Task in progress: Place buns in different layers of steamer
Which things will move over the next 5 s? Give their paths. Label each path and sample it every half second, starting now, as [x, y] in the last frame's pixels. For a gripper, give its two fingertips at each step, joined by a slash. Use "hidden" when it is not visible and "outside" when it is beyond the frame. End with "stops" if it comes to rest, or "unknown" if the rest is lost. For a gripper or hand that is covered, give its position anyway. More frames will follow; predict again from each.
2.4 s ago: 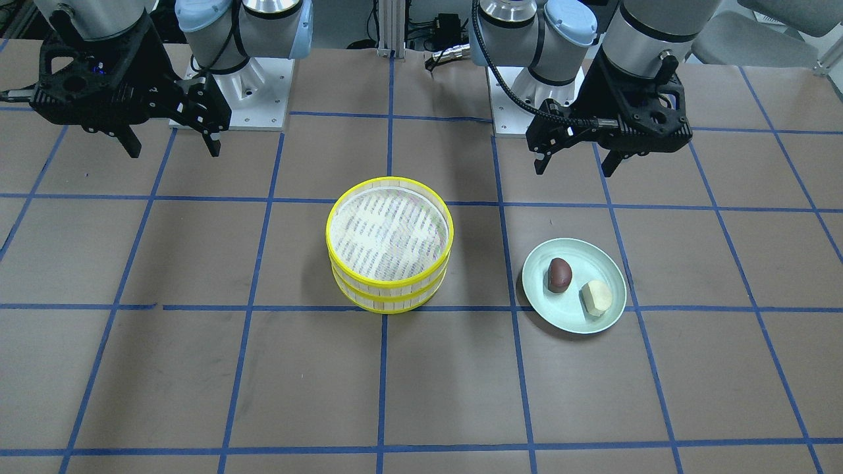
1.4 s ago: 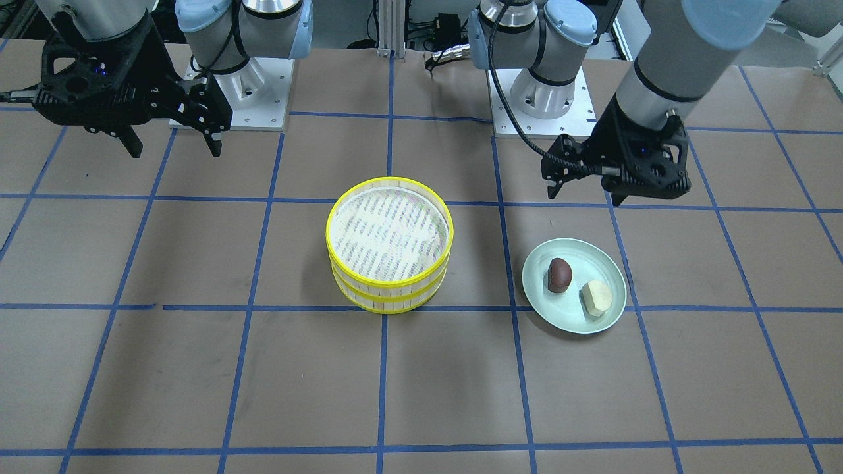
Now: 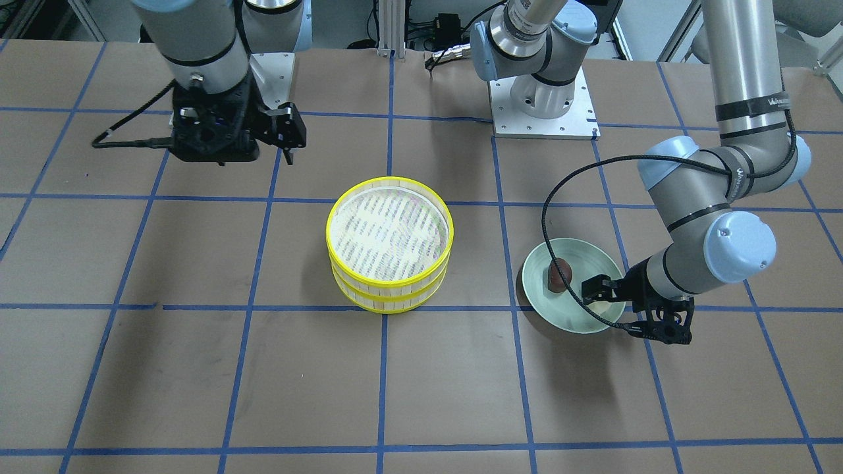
yellow-rimmed steamer layer: [390, 237] [390, 237] [390, 237] [361, 233] [323, 228] [236, 218] [197, 211] [197, 209] [208, 207] [242, 208] [295, 211]
white bun: [597, 298] [597, 298] [597, 298] [604, 284] [613, 265] [528, 240] hidden hidden hidden [431, 244] hidden
robot's left gripper: [631, 308]/[586, 301] [619, 302]/[579, 295] [612, 300]/[584, 295] [608, 299]/[602, 298] [625, 268]/[620, 267] [544, 229]/[540, 228] [432, 213]/[429, 213] [412, 214]/[408, 214] [426, 213]/[401, 213] [481, 223]/[429, 224] [562, 236]/[511, 233]
robot's right gripper: [287, 162]/[225, 163] [342, 199]/[295, 202] [348, 216]/[312, 218] [328, 218]/[323, 219] [271, 214]/[265, 214] [150, 209]/[144, 209] [115, 203]/[109, 203] [119, 202]/[113, 202] [130, 200]/[124, 200] [168, 199]/[162, 199] [258, 203]/[253, 202]

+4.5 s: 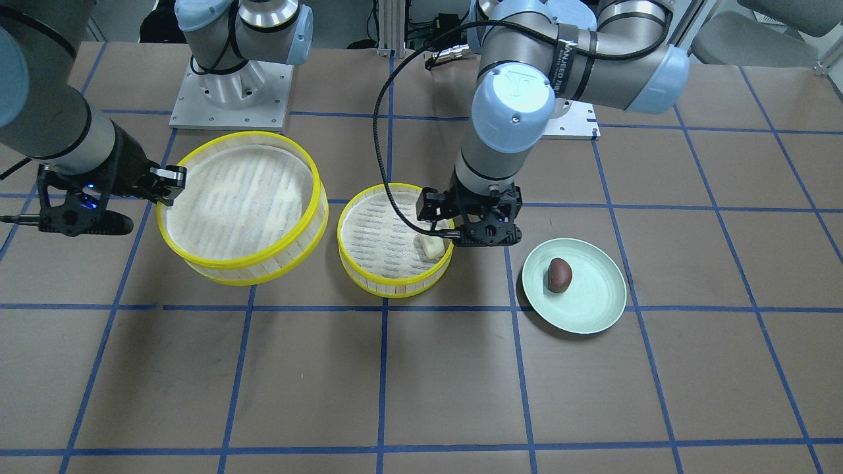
yellow-rimmed steamer layer: [244, 208] [298, 211] [353, 216] [399, 220] stops
brown bun: [560, 274] [560, 274] [560, 274] [560, 274] [560, 274] [563, 275] [565, 276] hidden [520, 230] [452, 211] [425, 209]
robot's left gripper: [484, 224]/[433, 225] [567, 237]/[516, 234] [608, 250]/[562, 243] [591, 265]/[552, 260] [582, 280]/[544, 275] [565, 281]/[545, 277] [573, 281]/[567, 280] [589, 268]/[582, 266] [527, 227]/[522, 226] [435, 198]/[430, 197] [428, 207]/[415, 206]
robot's right gripper: [171, 199]/[165, 199] [264, 203]/[259, 203] [329, 212]/[324, 212] [338, 215]/[334, 215] [339, 219]/[334, 219] [346, 221]/[307, 221] [290, 184]/[223, 179] [232, 164]/[161, 164] [230, 169]/[160, 169] stops

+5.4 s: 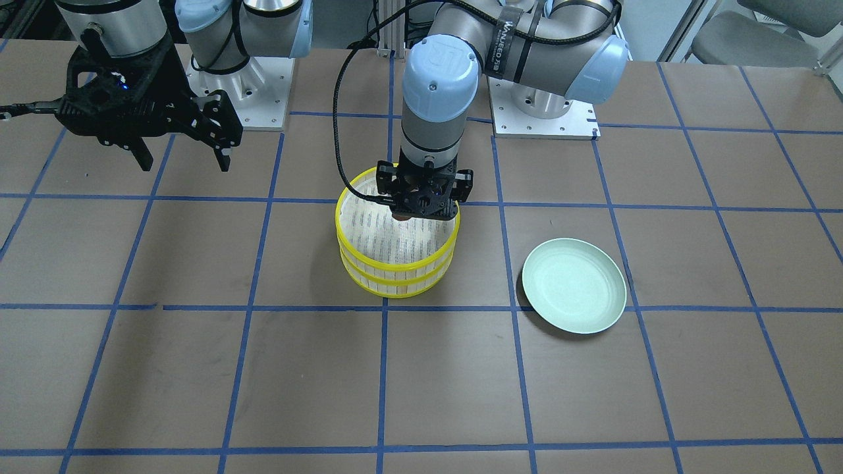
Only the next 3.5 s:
brown bun: [406, 208] [415, 223] [409, 236] stops
robot's left gripper: [440, 207]/[403, 203] [451, 206]/[400, 201] [502, 218]/[448, 214] [590, 207]/[530, 210] [637, 192]/[575, 198] [622, 190]/[561, 193] [614, 188]/[553, 190] [611, 182]/[550, 184]

